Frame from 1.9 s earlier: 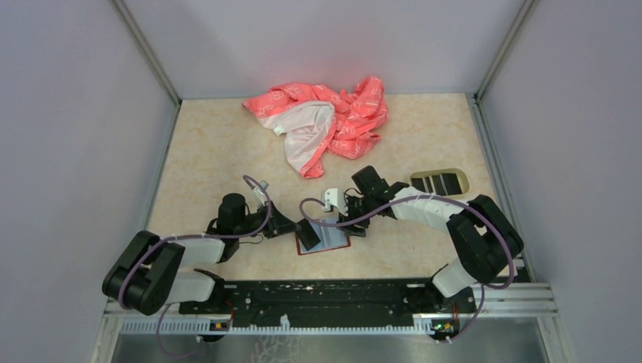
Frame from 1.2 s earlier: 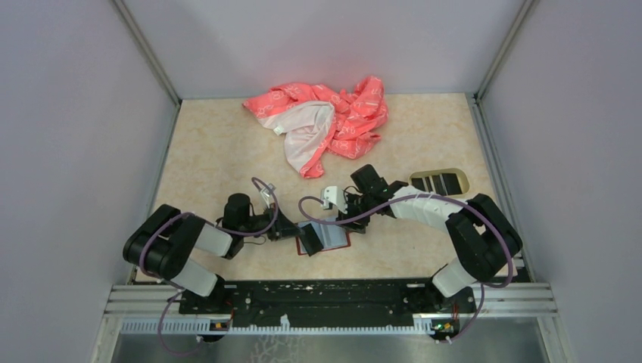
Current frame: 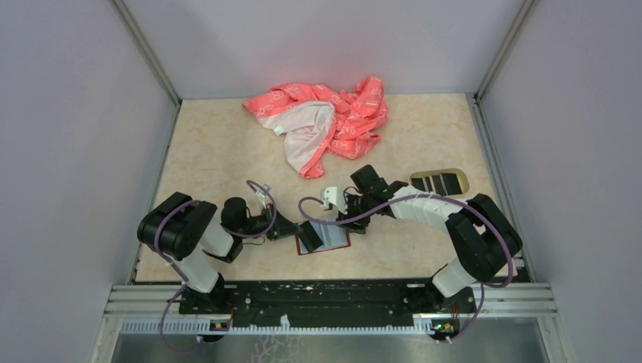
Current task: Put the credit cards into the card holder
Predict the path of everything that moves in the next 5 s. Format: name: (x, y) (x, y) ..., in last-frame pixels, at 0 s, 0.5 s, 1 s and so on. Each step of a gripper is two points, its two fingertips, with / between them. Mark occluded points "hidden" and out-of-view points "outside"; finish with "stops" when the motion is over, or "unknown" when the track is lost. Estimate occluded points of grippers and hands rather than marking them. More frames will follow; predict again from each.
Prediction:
robot's left gripper: (302, 229)/(302, 229) (304, 230)/(304, 230) (305, 230)/(305, 230) (308, 230)/(308, 230) (309, 229)/(309, 229) (309, 230)/(309, 230) (310, 227)/(310, 227) (312, 228)/(312, 228) (313, 228)/(313, 228) stops
robot's right gripper: (347, 230)/(347, 215) (347, 230)/(347, 215) (346, 230)/(346, 214) (346, 230)/(346, 214) (346, 230)/(346, 215) (345, 231)/(346, 215) (345, 231)/(345, 216) (345, 233)/(345, 217) (345, 234)/(345, 218) (345, 234)/(345, 219) (328, 237)/(324, 222)

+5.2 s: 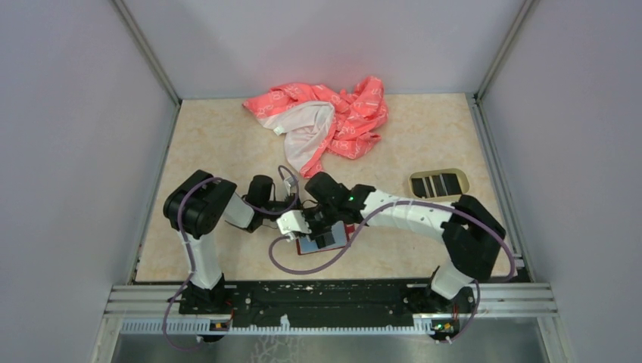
robot's left gripper: (317, 227)/(319, 225) (318, 226)/(319, 225) (318, 226)/(319, 225) (318, 226)/(320, 224) (317, 226)/(320, 224) (318, 226)/(320, 224) (318, 226)/(320, 225) (317, 224)/(320, 222) (307, 204)/(311, 205) (282, 203)/(293, 214) (284, 210)/(294, 216)
robot's right gripper: (303, 233)/(303, 233) (304, 233)/(304, 232) (311, 231)/(311, 231) (321, 228)/(321, 228) (317, 234)/(317, 234) (313, 237)/(313, 237) (319, 233)/(319, 233) (323, 236)/(323, 235) (339, 197)/(339, 194) (390, 165)/(407, 142) (423, 174)/(447, 166)

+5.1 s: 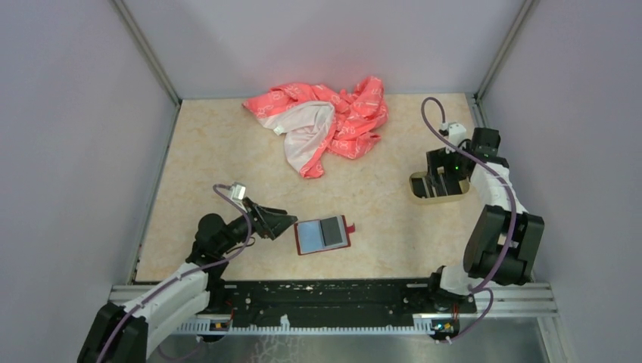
beige oval card tray: (439, 187) (439, 187) (439, 187) (439, 187) (439, 187) (439, 187) (439, 187) (439, 187) (433, 188) (414, 194) (406, 194)
robot's left gripper: (286, 211)/(296, 217) (290, 212)/(299, 217) (293, 214)/(301, 221) (294, 217)/(302, 223) (318, 218)/(324, 223) (366, 202)/(374, 205) (389, 194)/(404, 194) (397, 187)/(412, 186) (402, 183)/(406, 183) (380, 183)/(383, 183) (367, 179)/(381, 180)
robot's right gripper: (428, 178)/(452, 171) (433, 190)/(457, 187) (431, 188)/(450, 185) (422, 188)/(439, 184) (422, 187)/(437, 184) (424, 184)/(433, 182) (424, 184)/(433, 182) (424, 184)/(433, 182) (422, 185)/(431, 184) (405, 189)/(412, 188) (396, 190)/(404, 188)

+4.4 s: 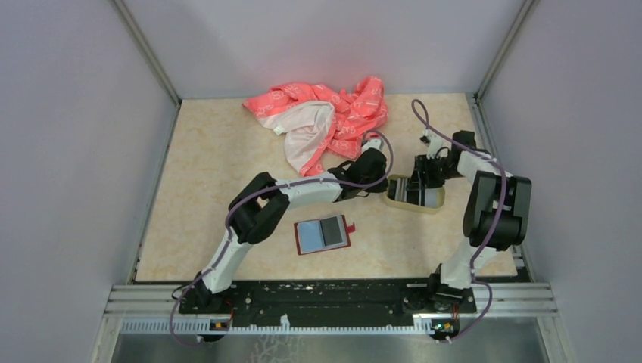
robot's left gripper: (383, 183)/(385, 183) (367, 181)/(380, 182) (384, 176)/(392, 178) (381, 183)/(395, 187) (380, 188)/(397, 192) (385, 187)/(402, 190) (392, 190)/(408, 192) (393, 190)/(408, 191) (390, 192)/(401, 193) (386, 191)/(393, 191) (386, 191)/(387, 191)

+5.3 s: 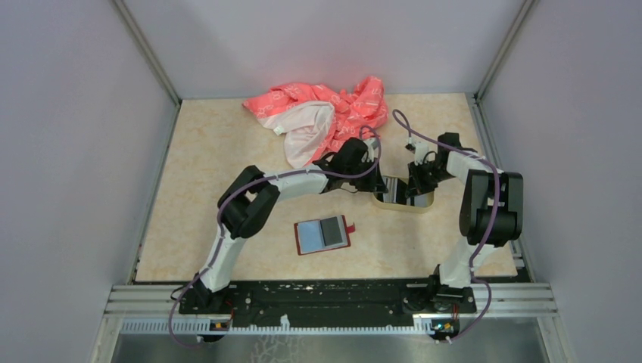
grey credit card with black stripe: (387, 190) (386, 190) (385, 189) (381, 189) (380, 188) (375, 181) (350, 190) (324, 216) (330, 216) (332, 224) (333, 227)
robot's left gripper: (384, 190)/(386, 190) (383, 190)/(385, 190) (383, 190)/(383, 190) (380, 187)/(381, 187) (380, 187)/(380, 187) (373, 179)/(373, 179) (340, 194)/(340, 194) (319, 217)/(319, 217) (325, 218)/(325, 218) (328, 216)/(332, 227) (318, 223)/(325, 243)
robot's right gripper: (406, 196)/(406, 196) (406, 196)/(406, 196) (406, 196)/(406, 196) (406, 196)/(406, 196) (406, 196)/(406, 196) (405, 188)/(408, 187) (380, 200)/(386, 170) (353, 224)/(351, 197) (340, 221)/(339, 208) (335, 220)/(335, 220) (335, 223)/(335, 223)

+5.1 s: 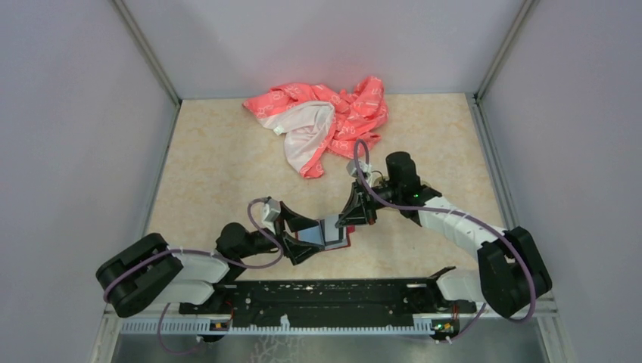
robot's left gripper: (319, 224)/(324, 246) (317, 221)/(323, 245) (330, 233)/(335, 249) (333, 231)/(337, 242) (333, 229)/(337, 240) (333, 229)/(336, 240) (334, 232)/(334, 235) (325, 225)/(325, 225) (329, 230)/(329, 230) (326, 232)/(326, 232) (314, 218)/(320, 227)

